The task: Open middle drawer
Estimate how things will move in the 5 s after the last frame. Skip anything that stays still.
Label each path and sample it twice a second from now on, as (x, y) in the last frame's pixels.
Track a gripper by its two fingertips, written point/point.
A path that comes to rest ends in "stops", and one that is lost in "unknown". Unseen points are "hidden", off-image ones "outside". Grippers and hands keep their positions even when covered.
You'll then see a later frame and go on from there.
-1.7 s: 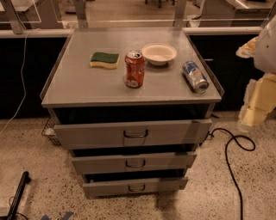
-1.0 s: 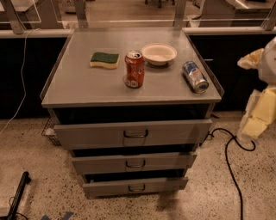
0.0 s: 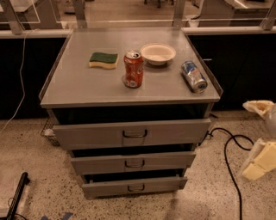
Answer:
robot gripper: (244, 105)/(242, 180) (247, 106)/(240, 182) (246, 113)/(231, 185) (242, 124)/(217, 189) (241, 129)/(205, 187) (237, 125)/(200, 184) (227, 123)/(197, 182) (219, 123)/(196, 181) (219, 124)/(201, 183) (209, 134)/(196, 194) (198, 143)/(191, 205)

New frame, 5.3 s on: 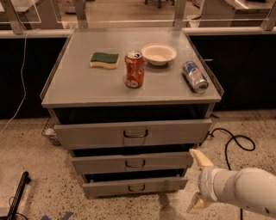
robot gripper: (191, 150)/(188, 212) (189, 149)/(185, 208) (188, 146)/(182, 203) (186, 149)/(179, 203) (182, 154)/(174, 204) (180, 155)/(170, 201) (177, 152)/(166, 195) (175, 148)/(162, 189) (175, 147)/(160, 187) stops

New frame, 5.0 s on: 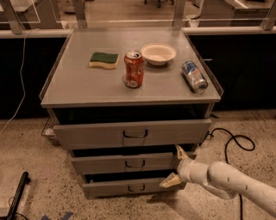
grey drawer with black handle: (134, 161) (134, 161) (134, 161) (134, 161) (134, 161) (134, 162) (134, 163) (133, 166) (134, 168) (133, 171) (134, 171)
robot gripper: (176, 145)/(160, 185) (176, 144)/(159, 181) (172, 144)/(156, 178) (169, 145)/(155, 175) (166, 147)/(156, 167) (163, 149)/(157, 163) (162, 151)/(157, 164) (162, 158)/(158, 169) (162, 160)/(159, 171) (163, 165)/(160, 176) (164, 166)/(161, 176)

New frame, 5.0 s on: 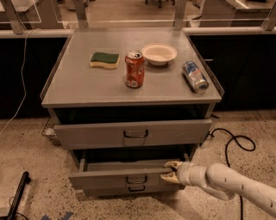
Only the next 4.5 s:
grey drawer with black handle: (134, 171) (134, 170) (134, 170) (134, 170) (134, 172) (133, 181) stops
robot gripper: (164, 166)/(161, 176) (167, 162)/(161, 178) (169, 157)/(161, 180) (170, 157)/(162, 180) (169, 165)/(165, 177) (173, 184)/(170, 196) (175, 189)/(172, 199) (175, 189)/(172, 198) (176, 188)/(172, 198) (184, 177)/(172, 210)

